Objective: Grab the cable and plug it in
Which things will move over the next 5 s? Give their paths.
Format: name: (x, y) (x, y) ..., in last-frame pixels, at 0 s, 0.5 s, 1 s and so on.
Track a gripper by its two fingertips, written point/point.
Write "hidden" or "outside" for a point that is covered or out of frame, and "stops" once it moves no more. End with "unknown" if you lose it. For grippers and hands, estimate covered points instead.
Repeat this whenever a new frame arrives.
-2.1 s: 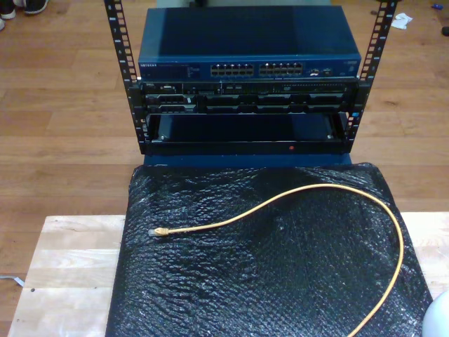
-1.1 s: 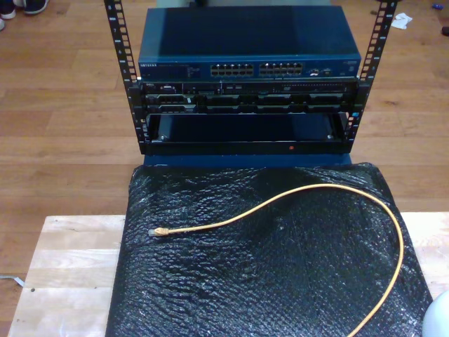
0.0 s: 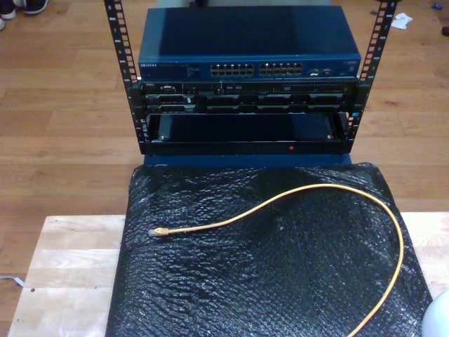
robot's left gripper: outside outside outside outside (21, 336)/outside (40, 323)/outside (44, 321)/outside (55, 325)/outside stops
robot's right gripper: outside outside outside outside outside outside outside (419, 158)/(413, 115) (299, 192)/(294, 154) (237, 219)/(234, 180) (190, 240)/(186, 203)

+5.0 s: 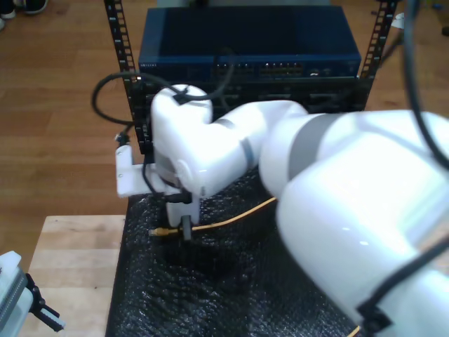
yellow ethernet cable: (316, 186) (316, 186) (316, 186) (316, 186) (316, 185) (341, 192) (372, 199) (397, 206) (398, 210) (399, 213) (399, 215)
robot's left gripper: (55, 327)/outside (56, 328)/outside (56, 328)/outside (56, 328)/outside (56, 328)/outside (73, 316)/outside (130, 276)/(113, 322) (177, 240)/(170, 281) (214, 203)/(212, 243) (230, 167)/(233, 203) (240, 164)/(241, 199)
robot's right gripper: (190, 240)/(186, 203) (178, 238)/(174, 205) (176, 239)/(175, 209) (176, 234)/(175, 217) (176, 228)/(176, 223) (190, 204)/(190, 199) (231, 195)/(230, 190) (292, 200)/(291, 195) (306, 189)/(306, 184) (301, 189)/(301, 184) (285, 201)/(284, 196)

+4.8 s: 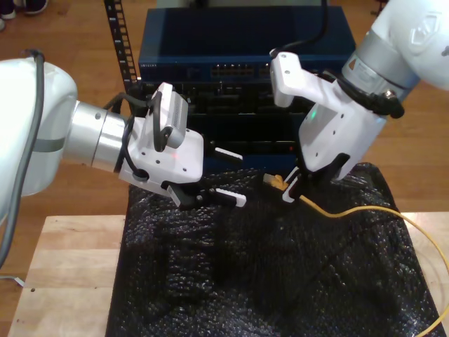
yellow ethernet cable: (400, 215) (397, 215) (394, 215) (394, 215) (394, 215) (394, 215) (393, 214) (385, 211) (370, 204) (357, 196) (351, 188)
robot's left gripper: (237, 164)/(238, 200) (245, 169)/(245, 200) (252, 182)/(252, 198) (256, 190)/(255, 201) (255, 194)/(255, 204) (255, 199)/(255, 203) (253, 198)/(253, 202) (244, 187)/(244, 190) (234, 168)/(233, 170) (222, 147)/(221, 149) (212, 131)/(209, 132)
robot's right gripper: (294, 196)/(293, 191) (281, 207)/(280, 203) (280, 208)/(280, 204) (281, 208)/(280, 204) (281, 209)/(280, 205) (281, 209)/(280, 206) (288, 217)/(281, 186) (293, 189)/(285, 149) (302, 160)/(291, 110) (293, 143)/(283, 84) (257, 159)/(237, 93)

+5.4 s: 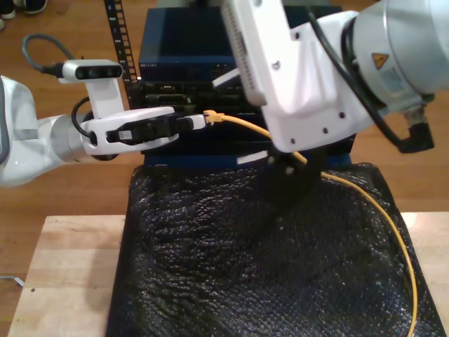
yellow ethernet cable: (347, 183) (341, 189) (337, 194) (334, 200) (331, 203) (329, 202) (330, 201) (331, 199) (332, 198) (339, 172) (384, 160)
robot's left gripper: (206, 127)/(202, 128) (204, 125)/(200, 126) (201, 120)/(196, 121) (200, 118)/(194, 119) (198, 118)/(193, 119) (198, 118)/(192, 118) (198, 117)/(192, 117) (197, 117)/(192, 117) (202, 113)/(170, 113) (209, 108)/(162, 109) (217, 116)/(191, 117)
robot's right gripper: (248, 156)/(227, 86) (232, 147)/(213, 80) (224, 137)/(211, 73) (217, 132)/(208, 82) (216, 124)/(209, 87) (215, 119)/(210, 92) (213, 117)/(210, 95) (211, 111)/(210, 101) (209, 111)/(208, 102) (225, 76)/(225, 67) (301, 107)/(301, 100)

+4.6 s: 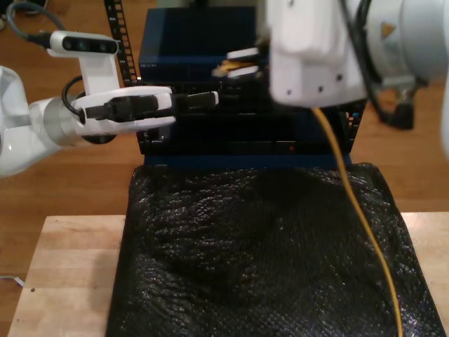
yellow ethernet cable: (341, 166) (394, 159) (406, 160) (417, 161) (425, 163) (417, 169) (410, 174) (409, 179) (408, 182) (409, 184) (408, 194)
robot's left gripper: (210, 106)/(166, 107) (215, 123)/(195, 125) (186, 156)/(179, 168) (112, 195)/(107, 220) (62, 233)/(41, 265) (13, 332)/outside outside outside outside outside outside
robot's right gripper: (239, 71)/(239, 63) (313, 117)/(313, 111) (359, 150)/(360, 144) (380, 155)/(381, 150) (379, 159)/(380, 154) (369, 170)/(370, 166) (367, 173)/(367, 168) (364, 176)/(365, 171) (364, 181)/(364, 176) (364, 184)/(365, 180) (350, 186)/(351, 181)

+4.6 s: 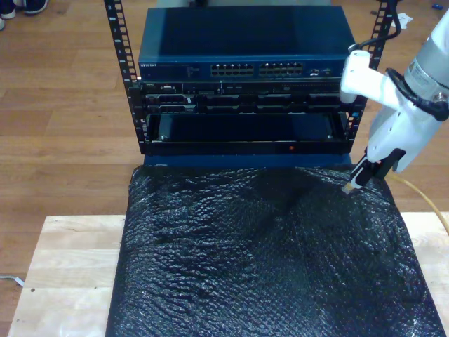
yellow ethernet cable: (409, 185) (407, 197) (405, 209) (405, 205) (396, 200) (393, 173) (387, 178) (387, 181) (387, 183) (386, 181) (383, 179)
robot's right gripper: (364, 184)/(365, 179) (350, 192)/(351, 188) (357, 197)/(358, 192) (346, 163)/(346, 158) (335, 123)/(334, 118) (338, 91)/(338, 85) (309, 92)/(309, 87) (306, 97)/(305, 91) (299, 98)/(299, 92) (294, 94)/(295, 89) (299, 85)/(299, 80)

